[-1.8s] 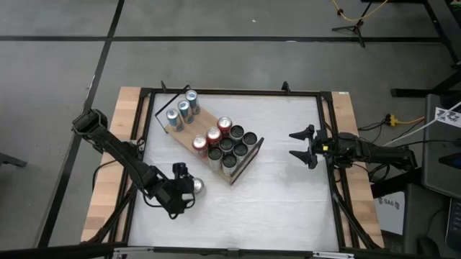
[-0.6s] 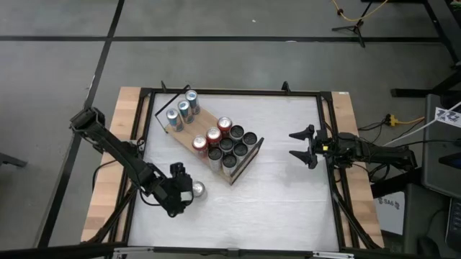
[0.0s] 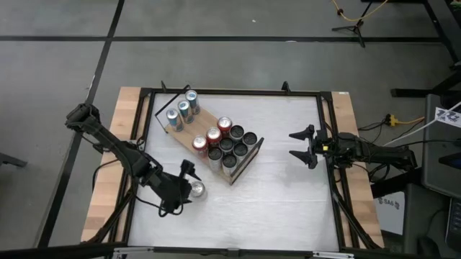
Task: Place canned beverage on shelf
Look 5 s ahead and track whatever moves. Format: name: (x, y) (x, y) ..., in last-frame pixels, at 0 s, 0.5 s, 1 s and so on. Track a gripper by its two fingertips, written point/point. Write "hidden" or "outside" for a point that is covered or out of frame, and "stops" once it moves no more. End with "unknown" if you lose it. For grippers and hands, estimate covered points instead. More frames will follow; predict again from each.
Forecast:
red and silver beverage can: (197, 191) (197, 191) (197, 191) (197, 191) (197, 191) (197, 191) (197, 190) hidden hidden hidden (183, 170)
robot's left gripper: (201, 180)/(193, 200) (205, 185)/(191, 200) (207, 184)/(193, 198) (206, 183)/(193, 198) (205, 181)/(196, 193) (204, 178)/(199, 193) (202, 176)/(201, 191) (196, 171)/(195, 186) (185, 163)/(187, 178) (184, 162)/(190, 175) (181, 159)/(187, 173)

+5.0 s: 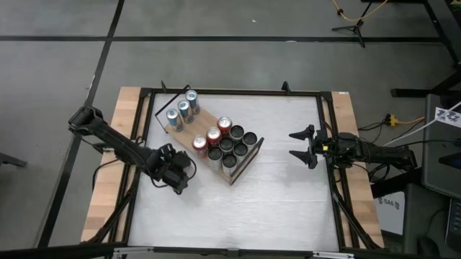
red and silver beverage can: (183, 170) hidden hidden hidden hidden hidden hidden hidden hidden (189, 132) (189, 132)
robot's left gripper: (181, 159)/(187, 173) (177, 147)/(183, 160) (178, 137)/(184, 150) (180, 130)/(187, 143) (182, 126)/(188, 138) (184, 124)/(191, 136) (185, 125)/(192, 137) (185, 125)/(192, 137) (184, 123)/(192, 138) (185, 120)/(194, 135) (184, 110)/(193, 123)

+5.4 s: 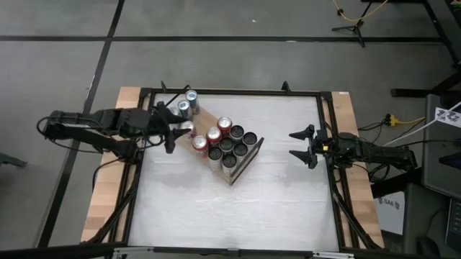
robot's left gripper: (189, 119)/(192, 129) (187, 127)/(188, 129) (190, 133)/(190, 133) (178, 133)/(178, 133) (174, 130)/(174, 130) (177, 129)/(177, 129) (181, 133)/(181, 133) (181, 138)/(181, 138) stops

